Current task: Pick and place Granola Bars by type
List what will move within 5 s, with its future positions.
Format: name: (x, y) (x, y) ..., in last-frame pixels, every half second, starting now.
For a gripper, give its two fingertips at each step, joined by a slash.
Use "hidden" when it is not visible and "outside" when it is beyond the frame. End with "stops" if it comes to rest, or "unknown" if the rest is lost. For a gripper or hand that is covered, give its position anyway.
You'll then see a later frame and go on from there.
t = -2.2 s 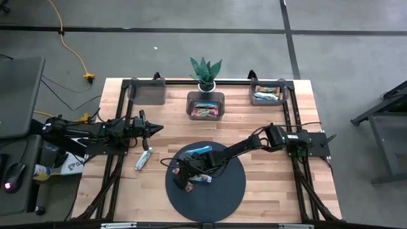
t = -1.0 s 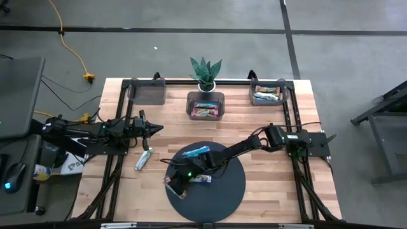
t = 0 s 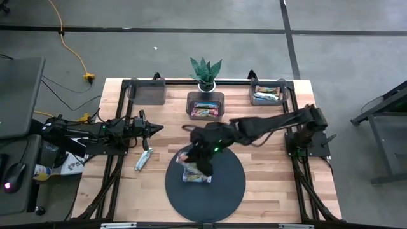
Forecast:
pink granola bar: (189, 165) (199, 138) (206, 116) hidden hidden hidden hidden hidden hidden (205, 110) (205, 110)
robot's right gripper: (184, 163)/(184, 160) (194, 128)/(195, 124) (201, 121)/(201, 118) (203, 119)/(203, 116) (199, 115)/(199, 112) (201, 110)/(200, 107) (200, 109)/(200, 106) (200, 109)/(199, 105) (195, 108)/(195, 101) (184, 123)/(187, 117) (176, 138)/(180, 131)

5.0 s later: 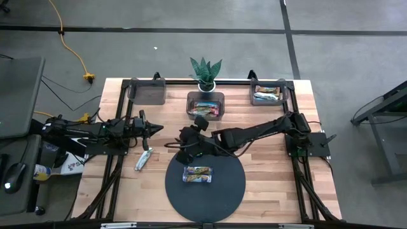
robot's left gripper: (163, 127)/(163, 128) (163, 127)/(163, 128) (163, 127)/(163, 128) (163, 132)/(163, 132) (162, 132)/(162, 132) (161, 134)/(161, 135) (161, 133)/(161, 133) (160, 131)/(160, 131) (159, 127)/(159, 127) (147, 124)/(147, 124) (138, 128)/(138, 128)
robot's right gripper: (176, 138)/(180, 131) (174, 152)/(177, 146) (173, 157)/(177, 151) (178, 157)/(182, 151) (188, 145)/(190, 142) (215, 127)/(215, 127) (238, 126)/(238, 126) (251, 121)/(251, 121) (259, 117)/(259, 117) (258, 118)/(258, 118) (259, 112)/(259, 112)

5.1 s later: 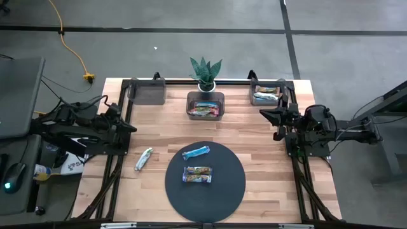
silver-white granola bar: (144, 159) (144, 159) (144, 159) (144, 159) (144, 159) (144, 159) (144, 159) (145, 161) (146, 162) (148, 161) (156, 156)
robot's left gripper: (137, 129)/(137, 129) (134, 144)/(134, 144) (140, 146)/(140, 146) (139, 147)/(145, 150) (140, 152)/(148, 156) (141, 152)/(149, 156) (143, 157)/(151, 161) (144, 158)/(150, 161) (147, 159)/(150, 161) (149, 159)/(150, 159) (158, 153)/(159, 154)

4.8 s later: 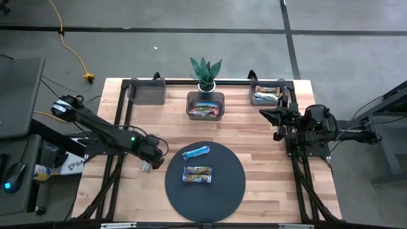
silver-white granola bar: (151, 160) (164, 152) (177, 143) (189, 128) (205, 120) (222, 118) stops
robot's left gripper: (153, 156)/(154, 157) (171, 149)/(171, 150) (182, 139)/(182, 141) (191, 122)/(191, 124) (214, 115)/(213, 117) (227, 115)/(226, 117) stops
robot's right gripper: (259, 112)/(259, 112) (259, 112)/(259, 112) (259, 111)/(259, 111) (255, 113)/(255, 113) (240, 123)/(239, 119) (235, 127)/(233, 116) (231, 124)/(229, 114) (220, 124)/(218, 113) (212, 124)/(212, 114) (212, 123)/(212, 116) (212, 121)/(212, 118)

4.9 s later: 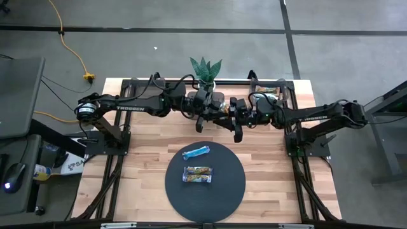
silver-white granola bar: (224, 116) (223, 116) (223, 115) (223, 115) (225, 113) (245, 92) (261, 78) (268, 77) (267, 86) (267, 89) (266, 91)
robot's left gripper: (228, 112)/(228, 114) (228, 113)/(228, 115) (228, 111)/(228, 113) (228, 107)/(226, 114) (206, 82)/(207, 89) (183, 93)/(184, 99) (181, 101)/(182, 106) stops
robot's right gripper: (212, 121)/(212, 118) (212, 121)/(212, 119) (212, 120)/(212, 118) (212, 121)/(212, 119) (215, 119)/(215, 117) (235, 95)/(236, 94) (254, 82)/(255, 81) (269, 83)/(270, 82) (275, 88)/(276, 86) (276, 89)/(276, 88) (271, 92)/(271, 91)

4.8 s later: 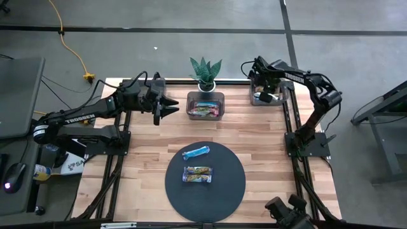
robot's right gripper: (271, 90)/(272, 89) (271, 92)/(271, 91) (273, 95)/(275, 91) (273, 90)/(275, 87) (254, 99)/(254, 99) (250, 114)/(250, 114) (262, 112)/(262, 112) (257, 120)/(257, 120) (262, 118)/(262, 118) (263, 119)/(263, 119) (265, 116)/(265, 116)

